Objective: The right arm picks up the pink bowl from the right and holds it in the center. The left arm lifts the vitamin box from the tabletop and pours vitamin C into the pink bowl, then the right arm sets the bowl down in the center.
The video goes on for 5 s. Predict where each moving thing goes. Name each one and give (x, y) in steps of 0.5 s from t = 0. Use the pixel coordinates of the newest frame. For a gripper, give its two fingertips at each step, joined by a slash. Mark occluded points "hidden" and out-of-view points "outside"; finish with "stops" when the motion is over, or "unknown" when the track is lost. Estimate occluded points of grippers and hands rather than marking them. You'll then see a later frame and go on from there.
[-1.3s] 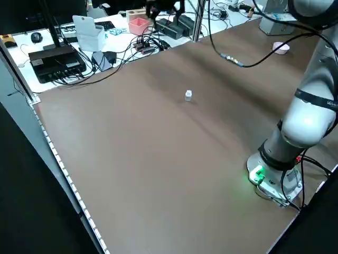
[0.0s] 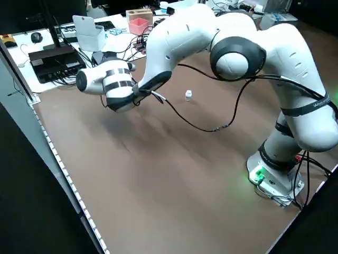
small white vitamin bottle: (189, 96) (189, 96) (189, 96) (189, 96) (189, 96) (189, 96) (189, 96) (188, 95) (187, 87) (186, 79) (189, 68)
left gripper: (162, 103)/(154, 83) (168, 105)/(162, 87) (175, 103)/(170, 88) (183, 102)/(178, 89) (189, 101)/(183, 90) (193, 102)/(187, 90) (193, 100)/(189, 92) (193, 97)/(190, 93) (192, 89)/(189, 84) (192, 81)/(188, 76) (194, 71)/(191, 66)
right gripper: outside (288, 31)/(292, 26) (288, 37)/(291, 33) (287, 44)/(291, 40) (287, 48)/(290, 44) (287, 48)/(290, 46) (286, 45)/(288, 44) (284, 42)/(286, 41) (275, 40)/(278, 39) (267, 37)/(269, 36) (262, 35)/(265, 34)

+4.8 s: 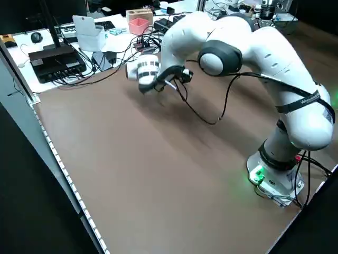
small white vitamin bottle: (186, 74) (193, 60) (200, 46) (205, 35) hidden hidden hidden hidden hidden hidden hidden
left gripper: (192, 76)/(188, 71) (198, 62)/(194, 57) (203, 48)/(200, 43) (211, 35)/(208, 30) (224, 24)/(221, 20) (235, 20)/(232, 16) (245, 16)/(242, 12) (248, 15)/(246, 11) (252, 14)/(250, 11) (254, 15)/(252, 11) (256, 15)/(253, 12)
right gripper: (262, 35)/(265, 34) outside outside outside (252, 43)/(255, 43) stops

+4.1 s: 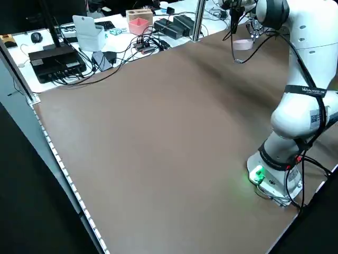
left gripper: (253, 14)/(251, 11) (255, 15)/(252, 11) (256, 16)/(254, 12) (257, 17)/(254, 13) (258, 19)/(255, 15) (259, 21)/(255, 17) (259, 22)/(256, 18) (260, 23)/(257, 20) (260, 23)/(257, 20) (252, 19)/(249, 15) (245, 14)/(242, 11)

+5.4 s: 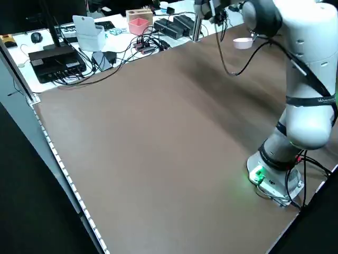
pale pink bowl: (243, 43) hidden hidden hidden (233, 60) (233, 61) (233, 61) (233, 62) (233, 62) hidden hidden
left gripper: (239, 11)/(236, 7) (216, 26)/(213, 22) (195, 43)/(192, 39) (180, 63)/(176, 60) (178, 80)/(174, 77) (178, 86)/(174, 83) (178, 90)/(174, 86) (179, 93)/(173, 89) (180, 92)/(171, 84) (178, 83)/(167, 72) (178, 65)/(166, 53)
right gripper: (252, 40)/(255, 40) (251, 41)/(253, 41) (248, 45)/(250, 45) (243, 52)/(245, 52) (240, 58)/(242, 58) (240, 53)/(246, 54) (242, 46)/(250, 47) (243, 40)/(253, 42) outside outside outside

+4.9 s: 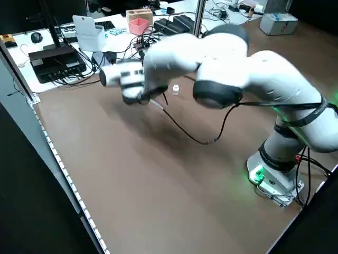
left gripper: (174, 71)/(163, 59) (188, 49)/(177, 37) (203, 26)/(191, 16) (195, 20)/(198, 14) (186, 17)/(201, 14) (181, 13)/(200, 12) (179, 20)/(196, 17) (177, 26)/(192, 21) (180, 20)/(196, 16) (183, 14)/(199, 11) (185, 10)/(201, 7)

